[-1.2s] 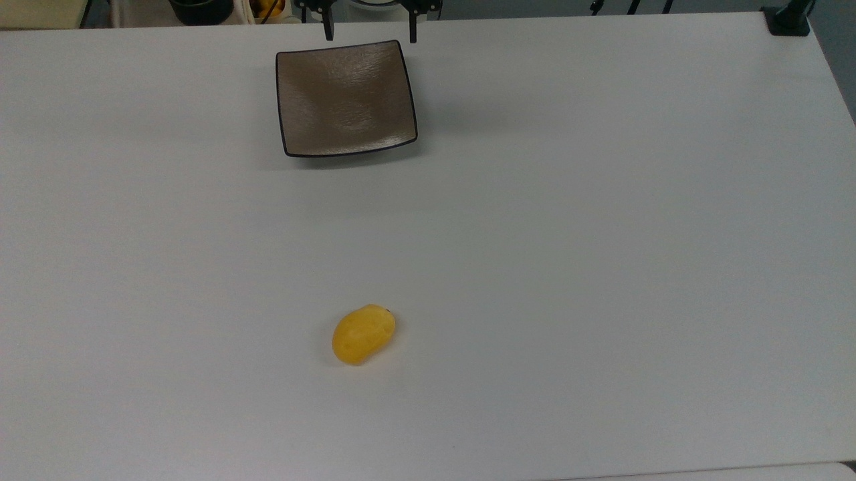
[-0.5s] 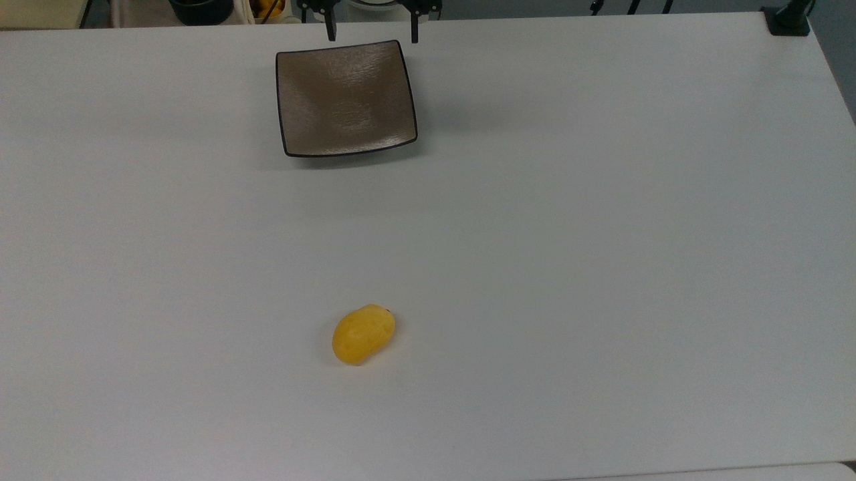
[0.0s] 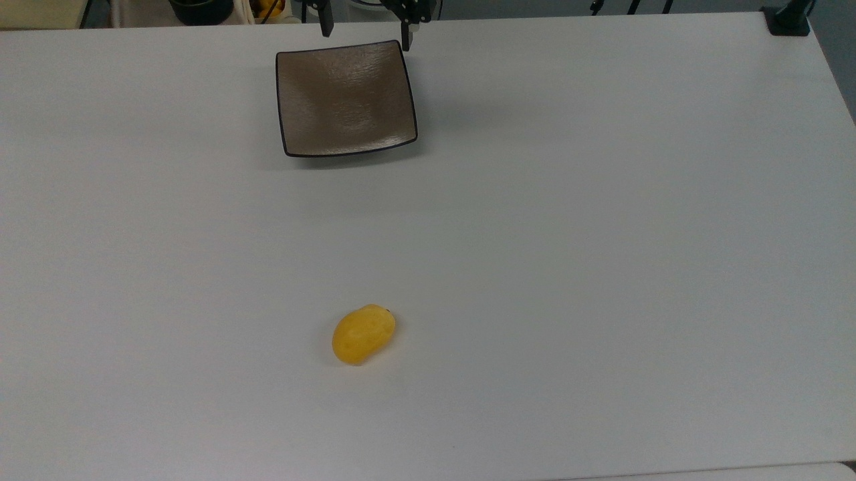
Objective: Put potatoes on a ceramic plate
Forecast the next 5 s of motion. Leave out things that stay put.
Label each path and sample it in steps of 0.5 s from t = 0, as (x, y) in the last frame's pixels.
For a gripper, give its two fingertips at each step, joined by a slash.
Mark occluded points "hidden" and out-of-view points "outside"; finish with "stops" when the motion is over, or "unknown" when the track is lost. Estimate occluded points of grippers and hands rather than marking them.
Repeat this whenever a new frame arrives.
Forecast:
yellow potato: (364, 334) (364, 334) (364, 334) (364, 334) (364, 334) (364, 334) (363, 336) (363, 338) (356, 305) (351, 181) (378, 54)
gripper: (332, 33)/(404, 45) (320, 84)/(374, 121) (336, 167)/(379, 212) (352, 251)/(389, 297) (356, 291)/(389, 336) (345, 313)/(376, 357) (355, 317)/(390, 359) (360, 328)/(385, 356) (349, 314)/(378, 341) (332, 166)/(372, 188) (360, 47)/(407, 52)

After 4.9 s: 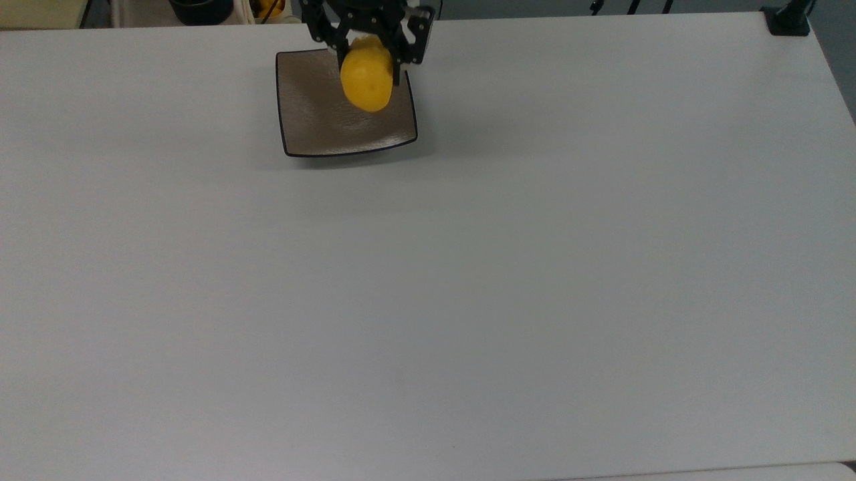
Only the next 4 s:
yellow potato: (368, 73) (383, 39) (370, 53) (335, 89) (335, 102) stops
gripper: (350, 66)/(397, 76) (368, 27)/(410, 20) (352, 55)/(389, 48) (316, 95)/(353, 90) (309, 101)/(360, 94) (300, 77)/(362, 77) outside outside (324, 35)/(401, 28)

